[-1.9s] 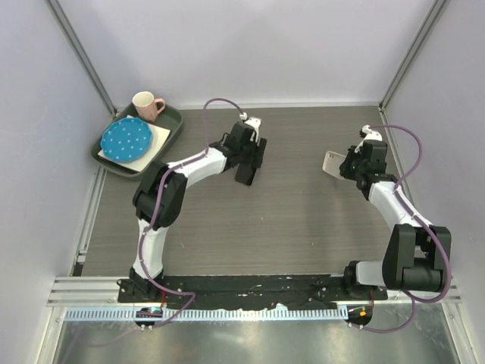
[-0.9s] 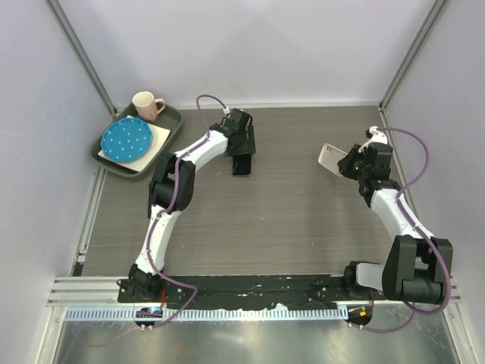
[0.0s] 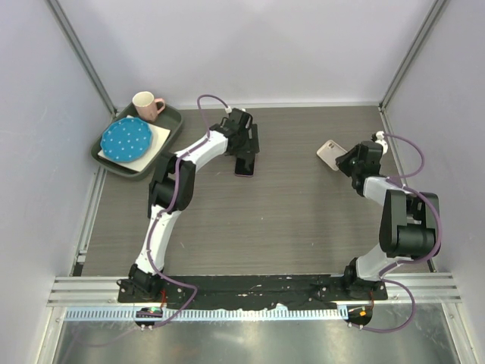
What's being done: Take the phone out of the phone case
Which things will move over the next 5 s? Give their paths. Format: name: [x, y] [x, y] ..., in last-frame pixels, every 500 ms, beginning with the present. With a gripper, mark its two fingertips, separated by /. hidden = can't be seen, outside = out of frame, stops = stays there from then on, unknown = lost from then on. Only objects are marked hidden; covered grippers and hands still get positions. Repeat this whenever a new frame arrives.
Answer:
pale pink phone case: [334, 157] [334, 160] [328, 167] stops
robot's left gripper: [237, 154]/[257, 151] [234, 155]/[255, 153] [232, 159]/[252, 157] [232, 160]/[252, 156] [193, 138]/[218, 139] [149, 189]/[175, 189] [143, 200]/[169, 200] [148, 204]/[172, 204] [153, 204]/[169, 204] [148, 204]/[171, 204] [146, 202]/[171, 200]
robot's right gripper: [340, 161]/[341, 162] [339, 168]/[344, 173] [327, 172]/[340, 183] [341, 159]/[359, 170] [326, 157]/[347, 160] [318, 159]/[338, 159] stops

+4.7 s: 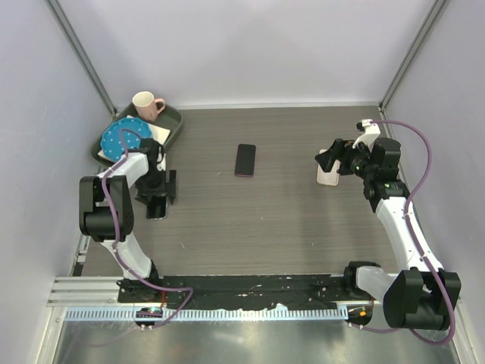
black phone in clear case: [156, 201] [156, 201] [157, 201] [158, 200] [177, 191] [202, 169] [213, 160] [218, 155] [222, 160] [234, 165] [245, 182]
robot's left gripper: [148, 204]/[171, 203] [143, 198]/[169, 197] [149, 203]/[170, 202] [152, 203]/[170, 202] [171, 194]/[187, 188] [199, 174]/[210, 163] [215, 165]/[223, 152] [216, 164]/[224, 151] [218, 157]/[219, 154] [207, 145]/[212, 140] [236, 162]/[233, 170]
robot's right gripper: [318, 157]/[338, 157] [318, 158]/[338, 157] [318, 157]/[338, 156] [311, 160]/[329, 157] [264, 185]/[276, 172] [234, 178]/[246, 165] [221, 172]/[236, 159] [222, 169]/[231, 161] [228, 170]/[230, 169] [248, 167]/[249, 165] [259, 191]/[259, 189]

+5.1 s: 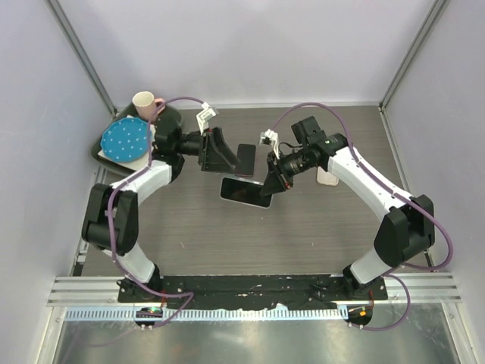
black phone in clear case: [246, 192] [255, 185] [260, 189] [264, 191] [262, 198] [253, 196] [252, 199] [252, 202] [252, 201] [251, 181] [249, 177]
robot's left gripper: [240, 164]/[236, 170] [238, 164]/[231, 170] [220, 115]/[228, 139] [230, 158]/[239, 179] [239, 183]/[241, 208] [244, 196]/[244, 218] [243, 203]/[243, 213] [244, 206]/[244, 209] [244, 208]/[244, 211] [244, 185]/[244, 188] [242, 183]/[242, 185]
robot's right gripper: [261, 194]/[262, 192] [270, 187]/[270, 186] [277, 191]/[277, 189] [280, 193]/[280, 191] [278, 199]/[278, 197] [268, 196]/[268, 194] [268, 199]/[267, 197] [267, 199]/[267, 197] [268, 197]/[268, 179] [274, 176]/[275, 164] [274, 153]/[272, 144]

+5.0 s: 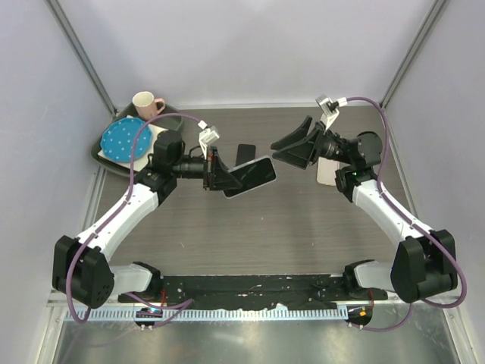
black phone in clear case: [249, 177] [250, 173] [249, 174] [249, 176] [250, 179] [246, 188] [242, 198] [241, 201] [237, 201] [237, 200] [242, 197]
robot's left gripper: [241, 183]/[242, 185] [242, 179]/[242, 181] [241, 181]/[241, 183] [241, 183]/[241, 185] [241, 186]/[241, 189] [237, 195]/[236, 198] [231, 204]/[231, 208] [232, 206]/[231, 210] [229, 208]/[228, 211] [228, 205]/[228, 209] [237, 197]/[236, 200]
robot's right gripper: [274, 153]/[272, 145] [269, 155]/[269, 148] [265, 153]/[264, 150] [261, 153]/[261, 152] [262, 158]/[261, 158] [259, 170]/[258, 169] [255, 181]/[254, 181] [256, 186]/[255, 184] [253, 185]/[252, 183] [252, 185]/[250, 182] [262, 187]/[256, 177]

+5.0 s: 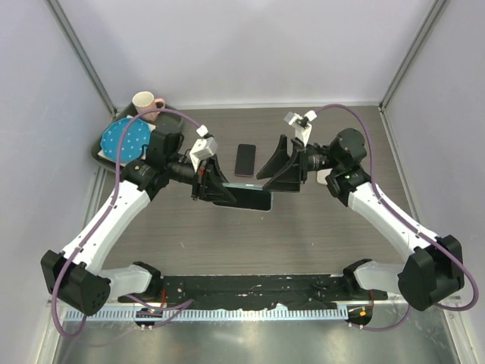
black phone in clear case: [242, 196] [239, 174] [237, 163] [237, 162] [237, 162] [236, 159] [236, 157] [236, 158] [237, 155] [235, 152] [232, 152]
robot's left gripper: [237, 196]/[236, 200] [234, 174]/[234, 176] [232, 166]/[232, 167] [231, 165]/[232, 167] [231, 166]/[232, 167] [230, 162]/[231, 163] stops
robot's right gripper: [263, 187]/[257, 176] [274, 172]/[274, 157] [272, 175]/[272, 163] [263, 167]/[262, 154] [255, 165]/[255, 155] [247, 173]/[247, 165] [244, 163]/[244, 158] [242, 163]/[242, 162] [245, 160]/[245, 158] [244, 157]/[244, 155] [240, 158]/[240, 157]

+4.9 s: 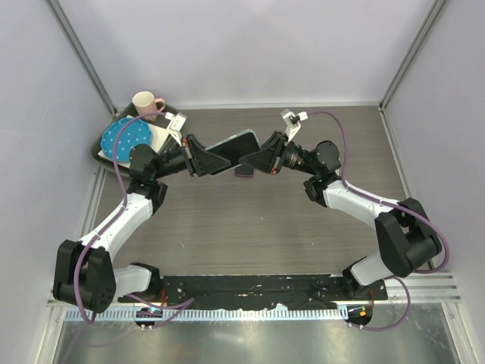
black phone in clear case: [232, 152] [232, 152] [232, 152] [233, 156] [234, 159] [234, 166] [235, 171] [237, 172] [240, 175] [244, 177] [246, 174]
robot's left gripper: [230, 160]/[230, 161] [230, 159]/[231, 161] [230, 160]/[231, 161] [230, 163]/[230, 164] [230, 165]/[230, 166] [231, 172]/[230, 174] [230, 177]/[229, 178] [231, 178]/[230, 179] [238, 182]/[237, 183] stops
robot's right gripper: [240, 158]/[240, 157] [240, 157]/[240, 156] [242, 158]/[241, 155] [262, 157]/[257, 151] [257, 162]/[256, 161] [259, 177]/[257, 175] [260, 191]/[254, 183] [259, 190]/[256, 186] [264, 197]/[261, 193] [264, 201]/[261, 197] [265, 201]/[261, 197]

